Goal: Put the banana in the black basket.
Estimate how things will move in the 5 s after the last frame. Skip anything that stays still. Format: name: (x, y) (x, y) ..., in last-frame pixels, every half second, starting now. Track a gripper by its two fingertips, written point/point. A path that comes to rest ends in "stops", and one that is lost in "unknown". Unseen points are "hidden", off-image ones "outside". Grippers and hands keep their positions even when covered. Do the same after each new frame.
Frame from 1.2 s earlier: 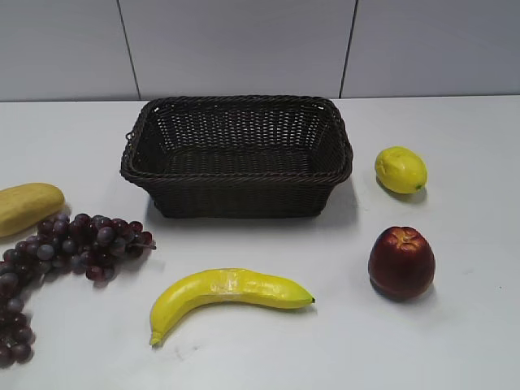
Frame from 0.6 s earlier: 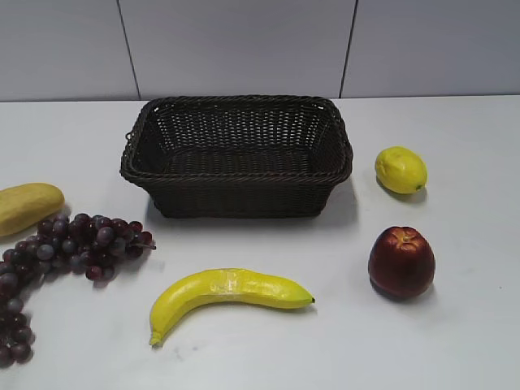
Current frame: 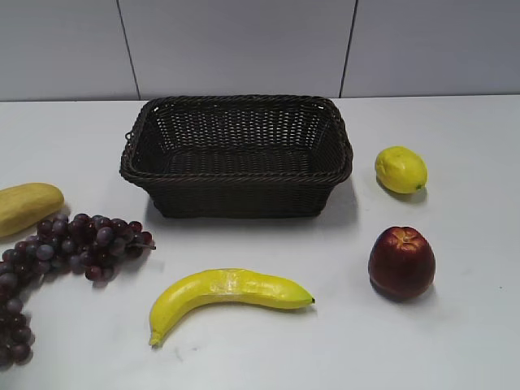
yellow banana: (228, 292) (228, 292) (228, 292) (228, 291) (224, 286) (212, 277) (215, 156) (238, 88) (243, 111) (239, 152) (236, 174)
robot's left gripper: outside outside/(10, 111) (180, 221)/(183, 277) (246, 268)/(244, 321) (258, 281)/(257, 328) (255, 292)/(254, 321) (254, 179)/(250, 209) (283, 65)/(283, 93) (301, 117)/(301, 141) (289, 116)/(295, 157) (185, 68)/(208, 96)

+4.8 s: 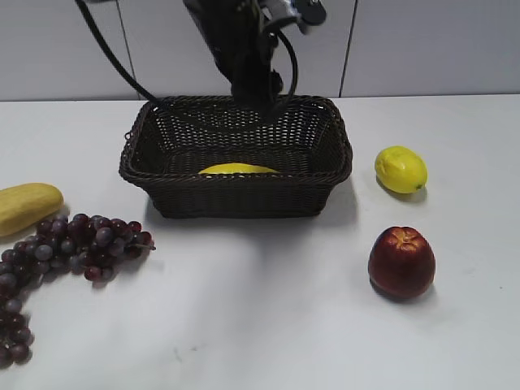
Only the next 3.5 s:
robot's left gripper: (254, 76)/(269, 112) (99, 80)/(134, 97) outside/(33, 101) outside outside stops

